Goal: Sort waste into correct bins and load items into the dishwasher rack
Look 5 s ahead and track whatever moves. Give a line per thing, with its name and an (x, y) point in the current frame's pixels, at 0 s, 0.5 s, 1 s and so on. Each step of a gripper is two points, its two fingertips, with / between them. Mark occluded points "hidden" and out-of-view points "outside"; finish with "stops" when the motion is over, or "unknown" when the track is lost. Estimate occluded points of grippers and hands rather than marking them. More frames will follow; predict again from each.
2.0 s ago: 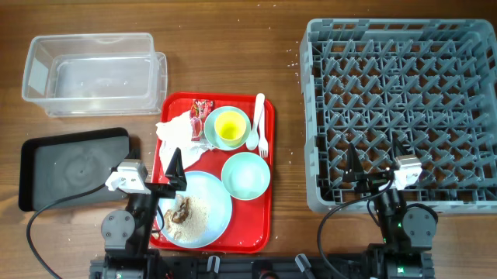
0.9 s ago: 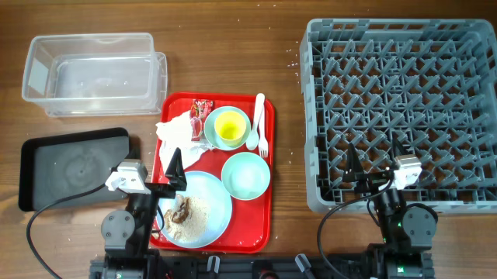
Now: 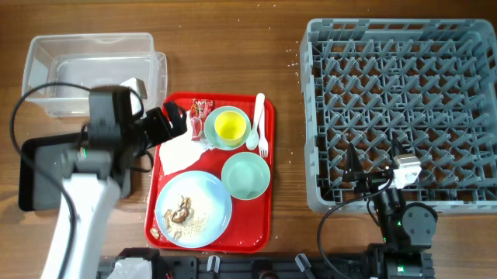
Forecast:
white crumpled napkin: (182, 142) (182, 143) (182, 147) (157, 123) (91, 50) (96, 78) stops
red wrapper: (200, 119) (200, 119) (199, 120) (195, 121) (188, 121) (187, 121) (187, 121) (190, 122) hidden (73, 79) (72, 79)
robot's left gripper: (148, 128)/(183, 114) (177, 132)/(193, 123) (179, 148)/(185, 143) (170, 131)/(170, 131) (100, 53)/(100, 53) (88, 74)/(101, 47) (179, 136)/(198, 125) (189, 126)/(189, 126) (66, 71)/(74, 57) outside outside
robot's right gripper: (351, 144)/(392, 139) (351, 144)/(392, 139) (351, 144)/(392, 139) (351, 144)/(392, 139) (351, 144)/(392, 139) (351, 144)/(392, 139) (351, 144)/(392, 139) (351, 144)/(392, 139) (351, 144)/(392, 139) (356, 139)/(399, 133) (315, 22)/(354, 8)

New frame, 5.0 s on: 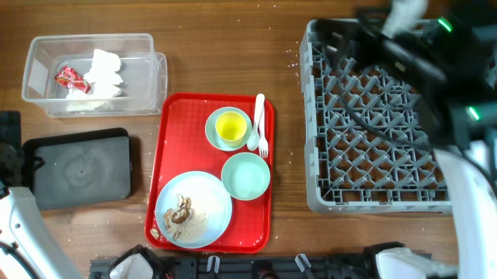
yellow cup: (230, 126) (230, 126) (224, 137) (224, 142) (225, 139) (227, 136) (258, 114) (337, 61) (357, 53) (364, 66) (370, 76)
light blue bowl: (228, 128) (228, 128) (226, 137) stops
robot's right gripper: (315, 22)/(354, 8) (216, 106)/(235, 97) (221, 126)/(242, 113) (200, 154)/(215, 142) (209, 127)/(210, 126) (218, 128)/(235, 118) (218, 144)/(227, 138) (328, 40)/(328, 40) (357, 49)/(357, 49) (383, 71)/(386, 78) (356, 39)/(357, 39)

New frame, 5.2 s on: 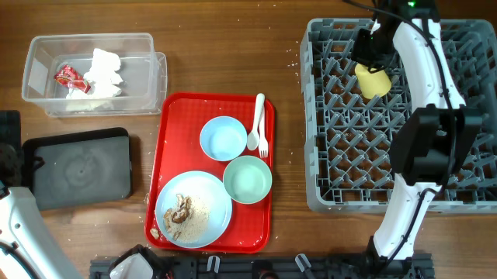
light blue bowl: (224, 139) (224, 139) (224, 139) (220, 137) (271, 124) (350, 105) (369, 111) (384, 119) stops
robot's right gripper: (364, 63)/(364, 63) (357, 47)/(363, 48) (195, 138)/(211, 130) (198, 151)/(199, 150) (332, 39)/(332, 39) (355, 94)/(355, 94) (419, 96)/(424, 102) (411, 85)/(412, 86) (364, 106)/(364, 107) (367, 102)/(368, 102) (388, 85)/(394, 88)

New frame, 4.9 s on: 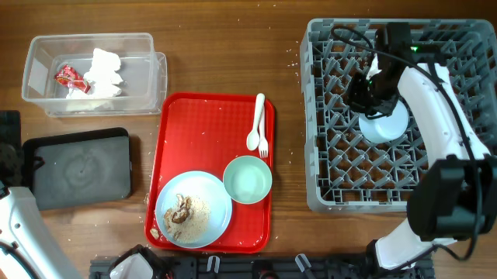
light blue bowl: (384, 119) (380, 118) (374, 116) stops
mint green bowl: (248, 180) (248, 180) (248, 180) (248, 180) (248, 178) (252, 164) (260, 154) (316, 77) (414, 60) (415, 76) (420, 93)
light blue plate: (193, 209) (193, 209) (193, 209) (193, 209) (195, 209) (207, 205) stops
rice and food scraps: (186, 216) (186, 216) (186, 216) (186, 216) (187, 216) (196, 213) stops
robot's right gripper: (354, 107)/(355, 107) (384, 111)/(384, 111) (372, 106)/(376, 108) (291, 100)/(314, 99) (227, 192)/(245, 179) (228, 168)/(229, 167) (230, 174)/(238, 171) (282, 80)/(282, 80) (426, 51)/(426, 52) (418, 68)/(418, 70) (437, 59)/(447, 66)

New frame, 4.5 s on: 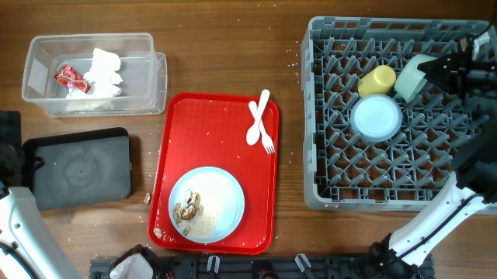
mint green bowl: (415, 78) (421, 94) (424, 104) stops
white plastic spoon: (258, 118) (258, 118) (258, 118) (259, 117) (268, 113) (300, 103) (318, 96) hidden hidden (318, 95) (318, 95)
white plastic fork: (262, 128) (262, 128) (262, 128) (262, 130) (262, 131) (262, 131) (263, 132) (264, 133) (297, 109) (322, 92) (323, 92)
robot's right gripper: (419, 69)/(419, 72) (414, 50)/(426, 56) (253, 98)/(269, 98) (258, 115)/(261, 115) (265, 104)/(268, 103) (328, 62)/(335, 62) (244, 109)/(265, 101) (262, 133)/(263, 133) (333, 54)/(335, 54) (304, 79)/(319, 79) (411, 20)/(452, 42)

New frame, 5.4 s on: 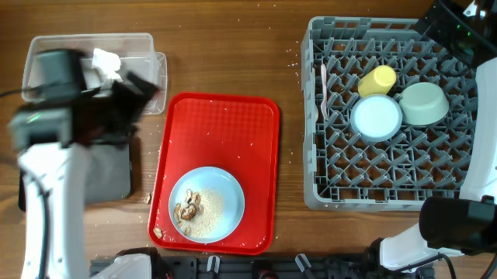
light blue plate: (207, 205) (207, 205) (207, 205) (195, 192) (184, 180) (144, 146) (100, 130) (84, 136) (71, 135) (92, 130) (135, 121)
rice and food scraps: (196, 213) (196, 213) (196, 213) (182, 200) (168, 186) (128, 159) (93, 147) (88, 156) (88, 170) (89, 175) (90, 173)
robot's left gripper: (135, 125)/(158, 90) (229, 158)/(251, 145) (223, 190)/(238, 176) (226, 184)/(226, 184) (213, 158)/(213, 158) (172, 122)/(172, 122) (118, 99)/(118, 99) (83, 102)/(83, 102) (51, 109)/(51, 109) (36, 113)/(36, 113) (77, 106)/(77, 106)

